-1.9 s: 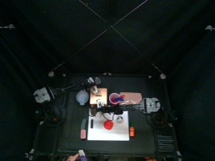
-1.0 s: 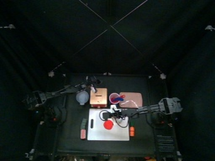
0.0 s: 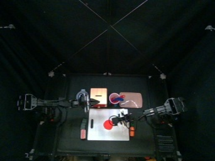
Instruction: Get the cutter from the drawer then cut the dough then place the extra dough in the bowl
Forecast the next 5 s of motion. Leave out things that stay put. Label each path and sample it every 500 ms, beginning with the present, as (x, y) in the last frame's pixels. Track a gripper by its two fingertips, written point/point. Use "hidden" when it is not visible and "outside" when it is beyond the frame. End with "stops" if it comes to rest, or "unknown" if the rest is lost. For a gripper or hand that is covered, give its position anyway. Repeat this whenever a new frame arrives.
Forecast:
round metal cutter: (120, 119) (120, 119) (116, 120) (109, 121) (109, 123) stops
robot's left gripper: (98, 100)/(98, 104) (97, 102)/(97, 105) (98, 103)/(99, 106) (98, 104)/(98, 108) (97, 105)/(98, 108) (97, 104)/(97, 108) (97, 105)/(97, 108) (97, 105)/(97, 108) (98, 112)/(97, 119) (106, 117)/(105, 125) (107, 117)/(106, 125)
robot's right gripper: (120, 123)/(118, 116) (119, 122)/(118, 118) (115, 121)/(115, 119) (108, 122)/(108, 119) (108, 124)/(108, 122) (108, 125)/(108, 123) (107, 125)/(107, 123) (106, 128)/(106, 121) (108, 127)/(107, 119) (113, 129)/(110, 121) (114, 125)/(113, 117)

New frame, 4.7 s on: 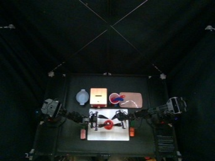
robot's left gripper: (107, 118)/(106, 126) (107, 117)/(106, 125) (106, 119)/(106, 127) (107, 119)/(107, 126) (107, 119)/(107, 125) (107, 119)/(107, 125) (106, 122)/(106, 127) (106, 123)/(106, 128) stops
robot's right gripper: (113, 127)/(111, 120) (114, 125)/(113, 117) (112, 127)/(111, 120) (110, 129)/(110, 121) (111, 128)/(111, 121) (110, 128)/(110, 122) (110, 126)/(110, 123) (111, 128)/(111, 125) stops

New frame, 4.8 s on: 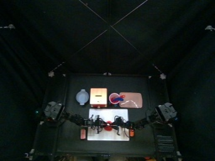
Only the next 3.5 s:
robot's left gripper: (106, 124)/(106, 129) (108, 122)/(107, 129) (109, 123)/(108, 130) (104, 119)/(103, 125) (105, 121)/(105, 126) (105, 123)/(105, 128) stops
robot's right gripper: (111, 129)/(112, 126) (112, 130)/(112, 127) (111, 131)/(111, 125) (109, 128)/(109, 122) (110, 130)/(110, 124) (109, 129)/(109, 122) stops

